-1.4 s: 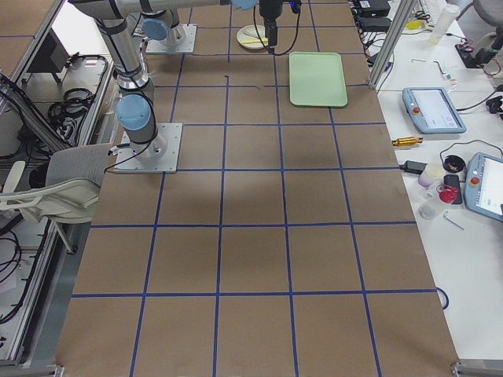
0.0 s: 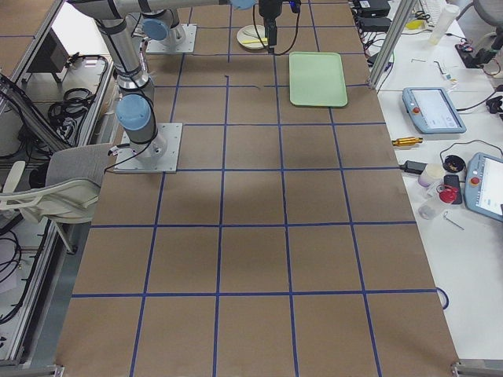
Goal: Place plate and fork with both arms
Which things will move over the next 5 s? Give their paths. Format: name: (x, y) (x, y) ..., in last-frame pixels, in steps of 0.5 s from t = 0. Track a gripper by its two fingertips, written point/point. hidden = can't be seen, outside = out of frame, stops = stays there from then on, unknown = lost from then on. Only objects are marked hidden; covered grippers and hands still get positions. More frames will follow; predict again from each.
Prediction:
round white plate: (254, 37) (254, 37) (254, 37) (254, 37) (254, 37) (254, 37) (254, 37) (256, 37) (257, 37) (278, 38) (297, 54)
yellow plastic fork: (255, 42) (255, 42) (255, 42) (255, 42) (255, 42) (255, 42) (255, 42) (256, 41) (257, 41) (279, 42) (298, 60)
pale green spoon: (254, 35) (254, 35) (254, 35) (254, 35) (254, 35) (254, 35) (254, 35) (255, 35) (256, 35) (278, 35) (296, 53)
robot's left gripper: outside/(262, 1) outside/(263, 0) outside/(263, 1) outside/(263, 7) (256, 14)/(255, 22) (254, 17)/(253, 24) (252, 22)/(252, 27) (251, 28)/(251, 30) (256, 25)/(256, 26) (274, 26)/(274, 26) (301, 46)/(301, 46)

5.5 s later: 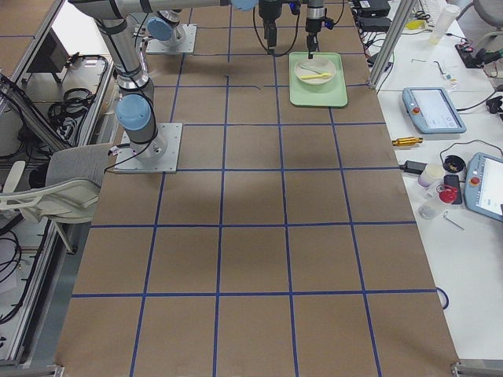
robot's left gripper: (309, 58)/(310, 58) (312, 61)/(312, 61) (307, 39)/(311, 45) (275, 10)/(279, 19) outside outside/(258, 2) stops
robot's right gripper: (267, 39)/(270, 53) (267, 39)/(270, 53) (267, 39)/(271, 53) (268, 39)/(271, 53) (268, 39)/(271, 53) (272, 41)/(275, 55) (300, 50)/(301, 63) (318, 63)/(320, 75) (317, 73)/(318, 79) (315, 76)/(316, 83) (315, 80)/(315, 83)

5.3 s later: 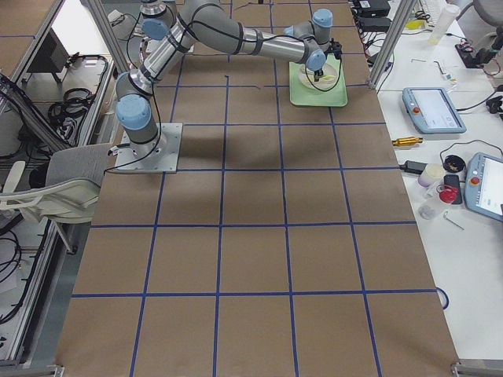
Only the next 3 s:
yellow plastic fork: (318, 81) (324, 93) (328, 101) stops
robot's right gripper: (316, 79)/(316, 81) (323, 79)/(324, 81) (322, 91)/(322, 93) (321, 78)/(324, 87) (310, 54)/(314, 68) (276, 53)/(279, 67) (269, 54)/(271, 68)

